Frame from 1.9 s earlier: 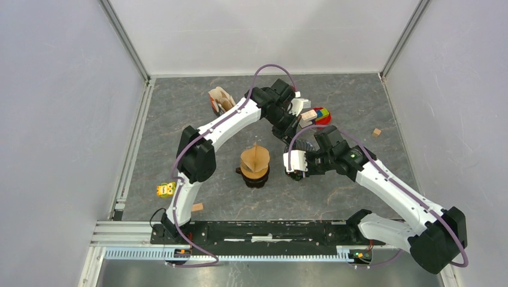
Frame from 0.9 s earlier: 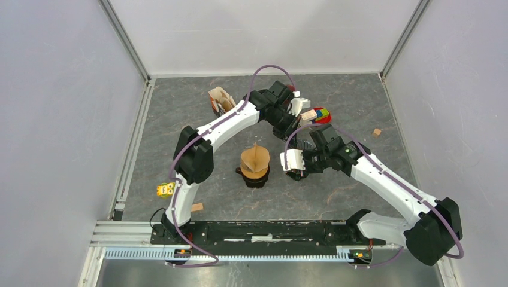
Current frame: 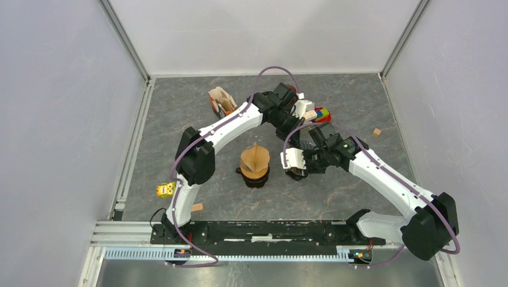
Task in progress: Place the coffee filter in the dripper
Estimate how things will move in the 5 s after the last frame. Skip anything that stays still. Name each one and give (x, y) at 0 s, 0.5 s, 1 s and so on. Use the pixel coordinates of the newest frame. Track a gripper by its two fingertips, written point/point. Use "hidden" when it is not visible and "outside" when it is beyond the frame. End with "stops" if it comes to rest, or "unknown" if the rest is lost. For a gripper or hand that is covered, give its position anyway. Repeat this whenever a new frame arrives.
robot's left gripper: (298, 149)/(298, 149) (299, 151)/(299, 151) (295, 148)/(295, 148) (296, 148)/(296, 148) (290, 148)/(296, 151) (272, 121)/(282, 126) (231, 98)/(238, 99) (227, 100)/(234, 101) (225, 99)/(229, 100) (227, 105)/(230, 106) (229, 105)/(229, 105)
robot's right gripper: (305, 171)/(304, 166) (307, 175)/(306, 166) (305, 172)/(304, 163) (306, 171)/(305, 161) (308, 168)/(307, 151) (302, 162)/(302, 144) (300, 162)/(300, 145) stops

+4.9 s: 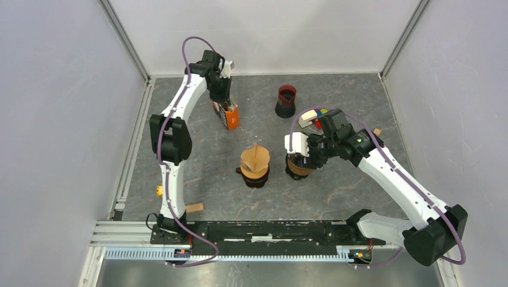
robot's left gripper: (230, 105)/(230, 105) (227, 97)/(227, 97) (223, 95)/(228, 96) (223, 101)/(230, 101) (225, 102)/(230, 102) (226, 106)/(231, 107) (229, 107)/(229, 107) (229, 100)/(229, 100) (226, 97)/(226, 97) (222, 95)/(227, 96) (225, 105)/(232, 106)
robot's right gripper: (302, 165)/(302, 148) (302, 165)/(302, 149) (302, 165)/(302, 149) (302, 166)/(301, 149) (302, 166)/(301, 150) (302, 167)/(301, 150) (302, 167)/(301, 150) (302, 164)/(301, 146) (299, 152)/(300, 132) (291, 142)/(294, 120) (293, 147)/(296, 125)

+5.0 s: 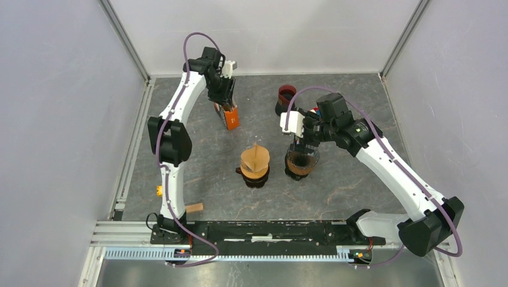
brown paper coffee filter: (225, 102) (225, 102) (225, 102) (224, 98) (224, 85) (250, 117) (269, 141) (269, 143) (272, 146) stops
robot's left gripper: (225, 105)/(232, 106) (227, 110)/(232, 111) (230, 109)/(230, 109) (226, 96)/(226, 96) (225, 88)/(225, 88) (244, 126)/(244, 126) (251, 146)/(251, 146) (251, 144)/(251, 144) (263, 136)/(262, 150) (269, 137)/(269, 144) (269, 136)/(269, 144)
robot's right gripper: (293, 147)/(296, 125) (294, 149)/(296, 126) (294, 149)/(297, 126) (294, 149)/(297, 126) (286, 133)/(292, 108) (274, 115)/(280, 87) (279, 145)/(277, 116) (275, 142)/(275, 142) (278, 147)/(278, 147) stops

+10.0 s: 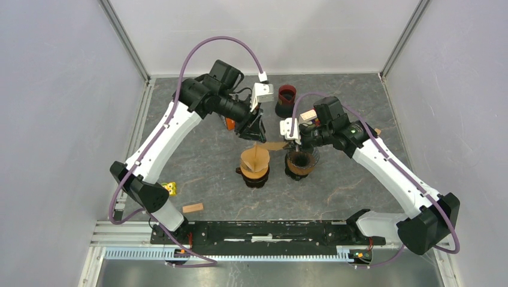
brown paper coffee filter: (272, 146) (272, 146) (272, 146) (273, 147) (273, 147) (273, 147) (273, 147) (274, 148) (277, 153) (279, 153) (279, 156)
robot's left gripper: (265, 133)/(266, 140) (265, 132)/(266, 140) (266, 135)/(268, 142) (267, 137)/(269, 145) (268, 138)/(269, 146) (268, 140)/(269, 148) (268, 140)/(269, 148) (268, 140)/(269, 148) (270, 134)/(272, 142) (274, 143)/(275, 151) (275, 148)/(276, 156)

